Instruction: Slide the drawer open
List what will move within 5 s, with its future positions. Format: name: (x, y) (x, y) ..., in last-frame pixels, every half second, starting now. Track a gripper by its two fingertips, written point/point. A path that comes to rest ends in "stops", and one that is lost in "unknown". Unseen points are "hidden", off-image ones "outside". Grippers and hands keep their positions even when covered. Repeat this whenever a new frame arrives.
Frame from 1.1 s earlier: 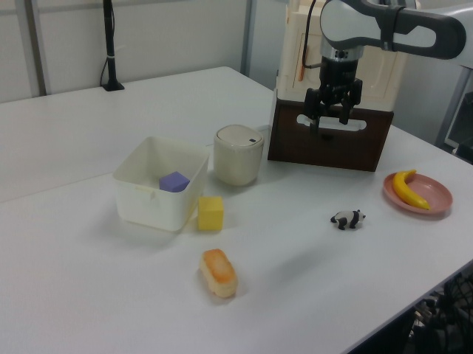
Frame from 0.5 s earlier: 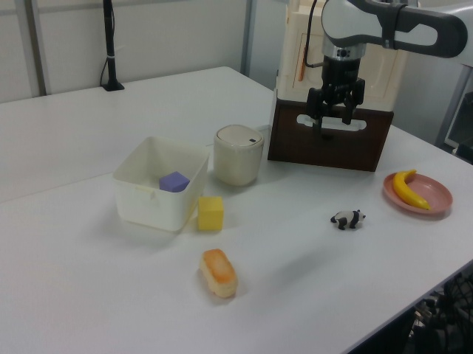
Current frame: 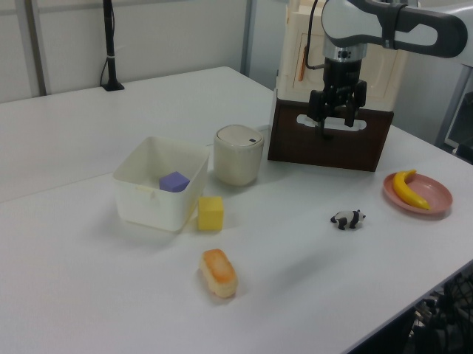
gripper: (349, 125)/(321, 134) (352, 121)/(324, 130) (350, 122)/(324, 132) (346, 126)/(323, 136) (350, 128)/(327, 138) (360, 130)/(332, 137) (364, 141)/(329, 142) (363, 141)/(335, 130) (351, 142)/(339, 123) (342, 139)/(341, 120) (334, 136)/(335, 124)

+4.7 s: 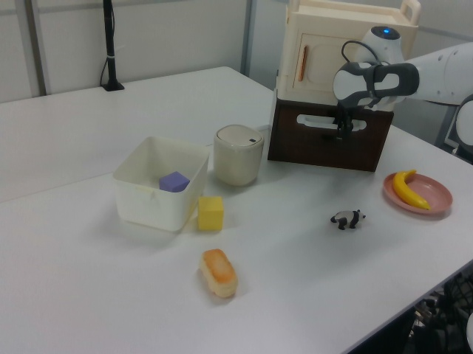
dark brown drawer with white handle: (332, 122) (332, 122) (331, 121) (331, 121) (331, 121) (332, 124) (334, 130) stops
gripper: (337, 140)/(337, 125) (334, 137)/(334, 122) (333, 136)/(334, 118) (333, 126)/(333, 122) (333, 127)/(333, 124) (333, 131)/(333, 128) (337, 144)/(337, 142) (339, 152)/(337, 144) (351, 149)/(344, 128) (342, 128)/(313, 112) (327, 122)/(292, 123)

